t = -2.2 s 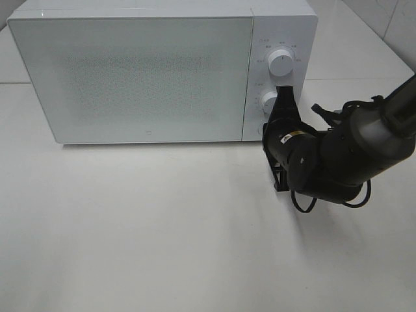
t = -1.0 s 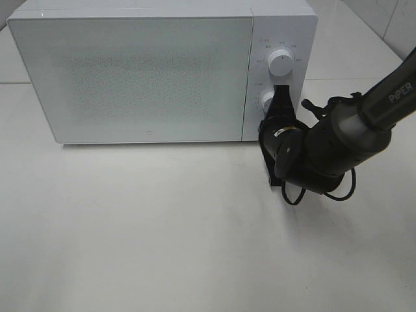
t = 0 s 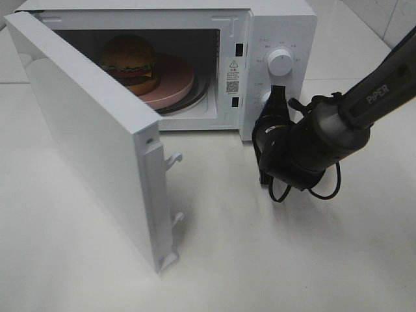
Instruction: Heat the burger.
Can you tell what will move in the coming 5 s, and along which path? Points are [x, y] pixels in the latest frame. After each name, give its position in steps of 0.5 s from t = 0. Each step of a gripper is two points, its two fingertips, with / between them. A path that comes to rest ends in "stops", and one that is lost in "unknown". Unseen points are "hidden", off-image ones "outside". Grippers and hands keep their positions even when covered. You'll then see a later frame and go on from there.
white microwave door: [91, 130] [60, 145] stops
right gripper: [265, 125]/[265, 130] [267, 120]/[267, 125] [258, 138]/[261, 143] [238, 182]/[242, 187] [274, 174]/[278, 181] [263, 153]/[265, 159] [236, 142]/[237, 146] [206, 131]/[208, 136] [183, 128]/[185, 133] [172, 125]/[174, 133] [161, 117]/[163, 127]

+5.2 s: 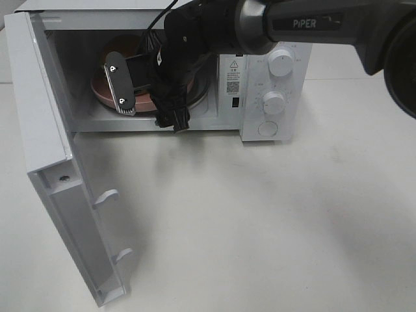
pink plate: [143, 83] [143, 83] [143, 83] [143, 83] [143, 83] [141, 84] [138, 85] [134, 88] [138, 98] [149, 111] [164, 121]
burger: [129, 66] [129, 66] [129, 66] [129, 66] [129, 66] [126, 67] [123, 68] [119, 73] [118, 86] [121, 100] [134, 111]
right gripper: [157, 114]/[158, 125] [150, 110]/[152, 126] [137, 112]/[138, 131] [135, 110]/[135, 130] [145, 107]/[146, 128] [139, 107]/[139, 124] [130, 109]/[129, 118] [126, 113]/[124, 120] [135, 125]/[133, 133] [150, 142]/[148, 150] [173, 154]/[171, 163]

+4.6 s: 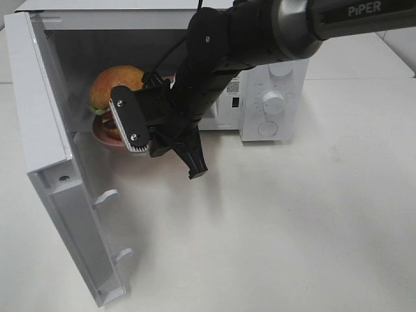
pink plate: [151, 113] [167, 123] [186, 132] [217, 144] [244, 157] [277, 172] [302, 175] [328, 178] [354, 180] [408, 138] [415, 166]
burger: [122, 103] [137, 113] [155, 119] [185, 127] [212, 133] [242, 144] [268, 140] [297, 142] [326, 143] [400, 109] [415, 132]
right gripper: [153, 146]/[151, 154] [177, 157]/[176, 165] [203, 170]/[202, 179] [203, 170]/[203, 183] [237, 188]/[238, 203] [270, 224]/[274, 240] [292, 228]/[295, 246] [313, 223]/[313, 241] [335, 216]/[332, 235] [384, 168]/[381, 185] [391, 182]/[384, 195]

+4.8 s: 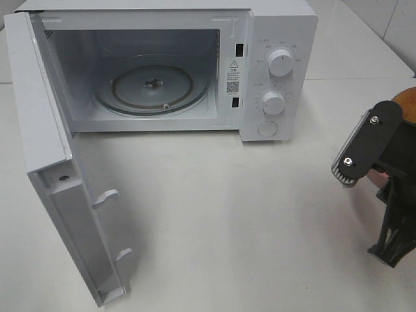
pink plate: [415, 166] [415, 168] [415, 180] [415, 198] [415, 210] [415, 215] stops
burger: [415, 133] [415, 129] [415, 127] hidden hidden hidden [415, 182] stops
right gripper: [385, 181]/[378, 194] [403, 182]/[398, 196] [414, 189]/[412, 204] [413, 201]/[412, 215] [408, 211]/[403, 224] [389, 194]/[378, 217] [356, 164]/[356, 195] [349, 153]/[365, 190] [367, 180]/[379, 223] [415, 172]/[407, 207] outside

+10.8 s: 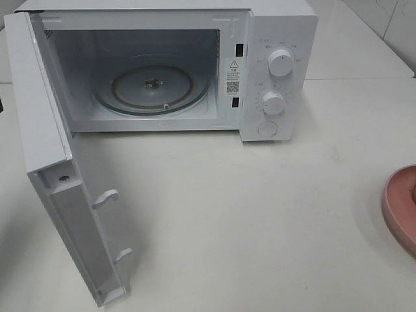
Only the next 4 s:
white microwave door: [58, 146] [77, 137] [112, 115] [130, 98] [137, 85] [138, 81] stops
left gripper: [0, 101]/[2, 109] [45, 101]/[47, 111] [98, 92]/[100, 102] [142, 76]/[145, 85] [179, 58]/[182, 65] [204, 51]/[207, 58] [217, 52]/[221, 58] [231, 89]/[236, 95] [223, 139]/[229, 144]

